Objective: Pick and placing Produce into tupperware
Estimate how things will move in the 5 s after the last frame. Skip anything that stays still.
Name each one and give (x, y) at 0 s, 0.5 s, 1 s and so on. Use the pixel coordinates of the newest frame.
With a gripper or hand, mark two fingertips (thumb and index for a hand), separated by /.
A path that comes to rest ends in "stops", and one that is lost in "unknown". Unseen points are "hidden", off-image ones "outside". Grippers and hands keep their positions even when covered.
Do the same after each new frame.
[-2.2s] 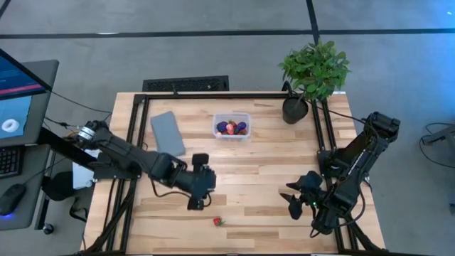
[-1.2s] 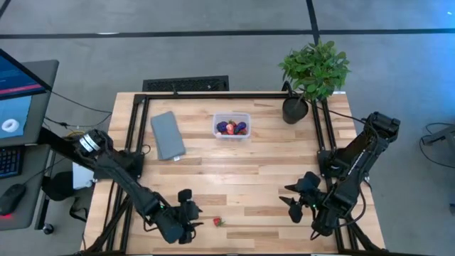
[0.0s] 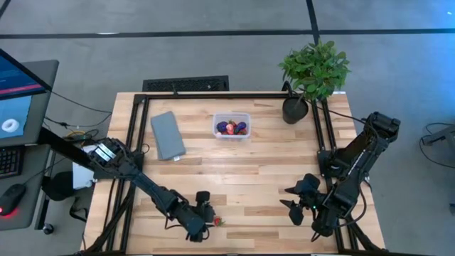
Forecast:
robot's left gripper: (216, 215)/(215, 225) (218, 213)/(215, 223) (221, 216)/(218, 225) (224, 214)/(222, 225) (225, 212)/(223, 225) (226, 211)/(223, 224) (226, 210)/(223, 223) (227, 214)/(224, 227) (229, 215)/(226, 228) (225, 214)/(223, 227) (225, 215)/(223, 224)

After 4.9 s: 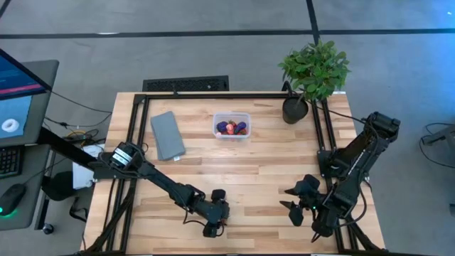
robot's left gripper: (225, 215)/(223, 225) (225, 216)/(223, 223) (224, 213)/(223, 221) (224, 204)/(223, 211) (227, 185)/(227, 193) (222, 166)/(223, 174) (215, 151)/(218, 159) (217, 137)/(219, 144) (219, 128)/(222, 135) (220, 118)/(223, 123) (220, 114)/(222, 120)
robot's right gripper: (280, 202)/(285, 191) (280, 202)/(285, 191) (280, 202)/(285, 191) (280, 201)/(285, 190) (279, 200)/(284, 189) (279, 200)/(284, 189) (278, 200)/(283, 189) (277, 200)/(282, 190) (277, 200)/(282, 190) (271, 192)/(278, 183) (264, 182)/(271, 175)

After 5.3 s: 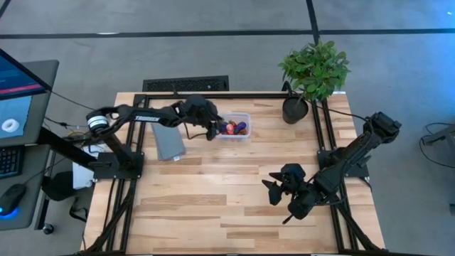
robot's left gripper: (223, 120)/(225, 125) (226, 121)/(228, 126) (226, 120)/(228, 126) (227, 118)/(229, 126) (216, 109)/(218, 116) (191, 121)/(195, 129) (171, 106)/(174, 119) (173, 121)/(174, 133) (161, 121)/(161, 134) (164, 127)/(164, 139) (168, 132)/(167, 143)
robot's right gripper: (262, 181)/(270, 173) (261, 181)/(268, 175) (261, 181)/(269, 174) (261, 181)/(269, 174) (261, 180)/(269, 172) (257, 168)/(265, 160) (238, 155)/(244, 144) (243, 131)/(247, 120) (276, 129)/(278, 118) (283, 133)/(284, 123) (290, 138)/(290, 128)

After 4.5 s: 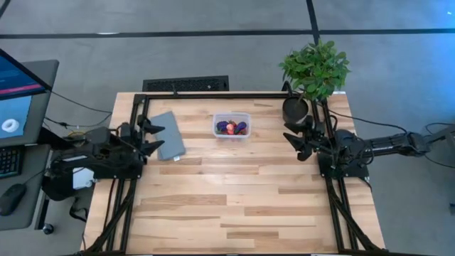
robot's left gripper: (164, 127)/(164, 139) (168, 132)/(167, 143) (170, 136)/(169, 148) (177, 144)/(177, 155) (176, 142)/(177, 155) (176, 141)/(177, 153) (179, 149)/(178, 162) stops
robot's right gripper: (283, 133)/(284, 123) (290, 138)/(290, 128) (293, 138)/(293, 129) (286, 144)/(288, 134) (286, 149)/(287, 137) (286, 151)/(287, 139) (287, 158)/(286, 146) (290, 159)/(287, 147) (288, 159)/(286, 147) stops

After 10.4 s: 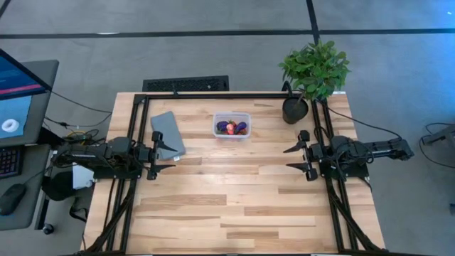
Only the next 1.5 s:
human hand: outside (1, 196)/(14, 189) (0, 196)/(7, 191) (0, 198)/(3, 191)

